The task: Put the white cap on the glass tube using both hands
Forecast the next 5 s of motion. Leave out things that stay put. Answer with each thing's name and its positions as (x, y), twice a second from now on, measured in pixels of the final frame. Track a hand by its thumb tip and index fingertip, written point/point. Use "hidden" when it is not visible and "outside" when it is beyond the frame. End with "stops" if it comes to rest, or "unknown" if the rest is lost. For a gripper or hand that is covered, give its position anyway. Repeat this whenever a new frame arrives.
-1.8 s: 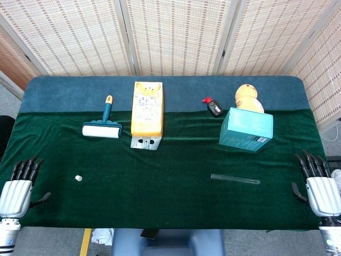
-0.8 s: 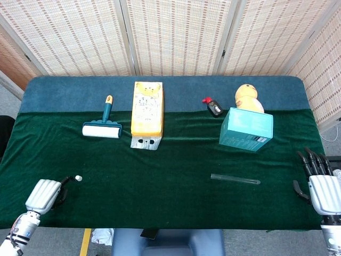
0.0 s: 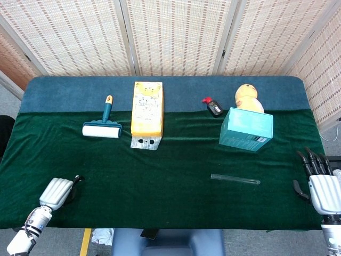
white cap: (78, 178) (76, 177) (74, 176) (73, 176) (67, 174) stops
left robot hand: (75, 188)/(84, 179) (68, 186)/(76, 176) (70, 185)/(77, 176) (69, 185)/(76, 176) (62, 182)/(68, 173) (57, 181)/(62, 168) (58, 181)/(61, 166) (66, 182)/(68, 169) (65, 177)/(67, 168) stops

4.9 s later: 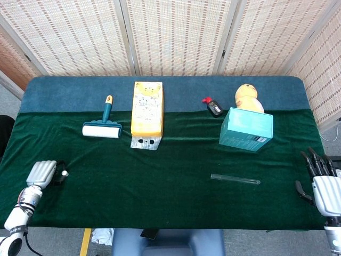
white cap: (65, 173) (68, 171) (75, 171) (81, 173) (82, 175) (82, 176) (82, 176) (81, 176) (81, 175) (83, 167) (90, 157)
clear glass tube: (235, 179) (235, 179) (235, 179) (235, 179) (235, 179) (235, 179) (235, 178) (235, 178) (235, 178) (218, 176) (192, 173)
left robot hand: (64, 177)/(66, 169) (67, 174)/(68, 167) (74, 173)/(74, 166) (79, 176)/(79, 168) (80, 178)/(81, 171) (80, 179)/(81, 171) (80, 179)/(81, 171) (80, 179)/(81, 171) (79, 178)/(80, 170) (80, 170)/(81, 162) (87, 160)/(87, 152)
right robot hand: (297, 181)/(301, 152) (293, 180)/(297, 152) (274, 182)/(275, 158) (249, 186)/(248, 169) (234, 187)/(233, 170) (230, 183)/(228, 171) (232, 182)/(230, 172) (234, 182)/(233, 173) (234, 181)/(233, 173) (217, 180)/(216, 171) (190, 176)/(189, 169)

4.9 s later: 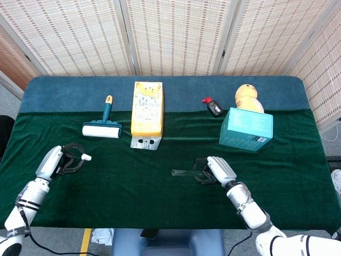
white cap: (86, 157) (106, 156) (122, 159) (128, 163) (130, 164) (130, 165) (131, 165) (132, 166) (133, 166) (136, 171) (151, 177)
clear glass tube: (197, 174) (172, 171) (161, 170) (158, 170) (156, 171) (156, 171) (155, 170) (154, 170) (153, 170) (158, 170) (173, 173)
left robot hand: (83, 161)/(84, 153) (102, 159)/(103, 151) (118, 163)/(120, 155) (125, 166)/(126, 158) (127, 168)/(128, 159) (127, 168)/(128, 160) (127, 169)/(129, 161) (129, 169)/(131, 161) (130, 170)/(132, 161) (123, 173)/(125, 139) (106, 169)/(105, 135)
right robot hand: (195, 177)/(194, 169) (170, 174)/(169, 166) (159, 172)/(159, 165) (156, 173)/(155, 166) (153, 174)/(153, 166) (153, 174)/(152, 166) (152, 173)/(152, 166) (151, 173)/(150, 166) (150, 173)/(150, 166) (160, 173)/(160, 166) (173, 175)/(173, 167)

